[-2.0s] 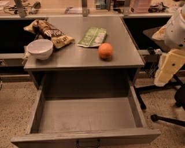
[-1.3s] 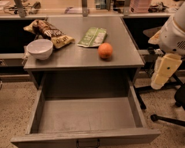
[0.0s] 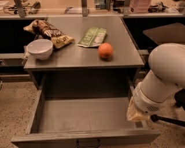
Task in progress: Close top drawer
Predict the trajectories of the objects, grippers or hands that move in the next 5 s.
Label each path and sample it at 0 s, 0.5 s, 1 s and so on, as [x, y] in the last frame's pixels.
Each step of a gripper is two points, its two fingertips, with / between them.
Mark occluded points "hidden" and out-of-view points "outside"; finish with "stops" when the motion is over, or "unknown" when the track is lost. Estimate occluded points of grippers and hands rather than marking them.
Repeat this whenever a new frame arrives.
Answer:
grey drawer with black handle: [86, 110] [86, 110] [86, 110] [86, 110] [86, 110] [86, 110] [86, 110] [86, 109] [86, 108] [86, 99] [86, 98]
robot gripper with yellow fingers: [129, 119]/[129, 111] [126, 123]/[127, 116] [124, 128]/[125, 121] [121, 137]/[122, 129] [117, 143]/[118, 135] [116, 145]/[117, 139] [116, 147]/[116, 144] [116, 147]/[115, 141] [117, 147]/[113, 136] [118, 147]/[114, 121] [116, 147]/[112, 126]

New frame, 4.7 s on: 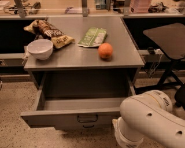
grey drawer with black handle: [86, 98] [86, 98] [86, 98] [86, 98] [86, 98] [86, 98] [86, 97] [86, 92] [86, 90] stops
black wheeled office chair: [179, 106] [179, 106] [179, 106] [179, 106] [178, 104] [178, 101] [179, 97] [177, 95] stops
robot gripper with yellow fingers: [118, 147]/[114, 121] [116, 147]/[111, 128] [111, 142]/[110, 134] [109, 137]/[109, 132] [108, 132]/[108, 127] [106, 129]/[107, 122] [104, 134]/[105, 117] [106, 144]/[107, 107] [103, 138]/[105, 109] [100, 126]/[100, 115] [99, 116]/[100, 112]

